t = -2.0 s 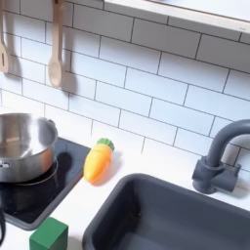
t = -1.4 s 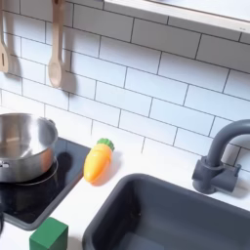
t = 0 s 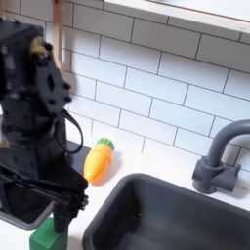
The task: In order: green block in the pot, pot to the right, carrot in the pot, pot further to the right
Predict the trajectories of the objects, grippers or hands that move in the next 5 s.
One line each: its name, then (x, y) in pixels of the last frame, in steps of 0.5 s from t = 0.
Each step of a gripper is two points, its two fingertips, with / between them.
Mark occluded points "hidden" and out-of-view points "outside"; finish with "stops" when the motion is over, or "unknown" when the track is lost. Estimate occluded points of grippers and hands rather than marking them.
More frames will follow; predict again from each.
green block: (49, 238) (49, 238) (49, 239) (49, 240) (45, 241) (48, 212) (46, 166) (32, 147) (18, 128) (12, 117) (12, 123)
gripper: (22, 206)/(63, 221) (36, 216)/(72, 230) (49, 228)/(82, 244) (49, 235)/outside (44, 241)/(61, 248) (48, 209)/(66, 217) (47, 157)/(66, 163) (29, 129)/(48, 135) (15, 119)/(33, 123) (11, 109)/(28, 113) (11, 106)/(27, 111)

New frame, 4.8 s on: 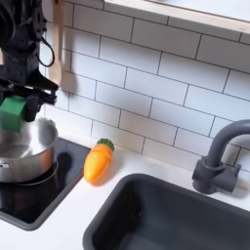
green block: (11, 114) (13, 138) (8, 147) (6, 150) (6, 150) (6, 150) (6, 150) hidden hidden hidden hidden
steel pot: (21, 148) (21, 148) (21, 147) (20, 147) (20, 147) (20, 147) (20, 147) (18, 153) (15, 163) (12, 173) (14, 176)
gripper: (12, 106)/(28, 110) (9, 106)/(29, 111) (2, 110)/(34, 119) (5, 122)/(37, 131) (26, 131)/(56, 140) (37, 137)/(67, 147) (35, 149)/(63, 159) (38, 167)/(47, 170) (36, 182)/(37, 182) (34, 184)/(36, 185) (28, 155)/(52, 161)

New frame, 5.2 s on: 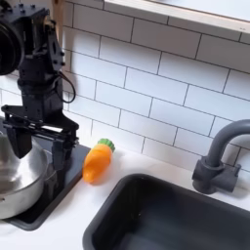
orange toy carrot: (98, 161) (98, 161) (98, 161) (98, 161) (98, 161) (99, 162) (99, 162) (95, 157) (89, 148) (78, 138) (55, 126)
gripper: (29, 150)/(60, 158) (53, 146)/(84, 156) (67, 147)/(96, 156) (76, 144)/(104, 153) (76, 150)/(103, 159) (82, 157)/(108, 166) (88, 161)/(106, 167) (85, 164)/(103, 170) (80, 148)/(100, 155) (70, 135)/(92, 142) (42, 122)/(66, 129)

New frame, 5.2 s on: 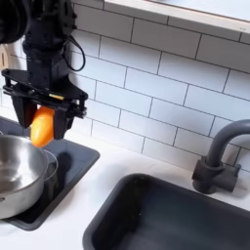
steel pot: (15, 177) (15, 177) (15, 177) (15, 177) (15, 177) (15, 177) (15, 177) (15, 177) (15, 177) (15, 177) (21, 176)
orange toy carrot: (45, 121) (25, 130) (21, 145) (17, 160) (13, 175) (13, 175) (13, 175) (13, 175) (13, 175) (13, 175) (24, 175)
gripper: (33, 119)/(56, 126) (4, 130)/(28, 137) outside/(25, 158) outside/(13, 151) outside outside outside outside outside outside outside

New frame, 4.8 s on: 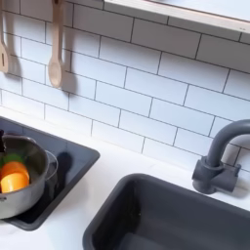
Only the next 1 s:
green block: hidden (14, 181) (34, 172)
steel pot: (16, 177) (27, 175) (47, 166)
orange toy carrot: (14, 175) (39, 174) (63, 166)
gripper: outside outside (7, 164)/(8, 164)

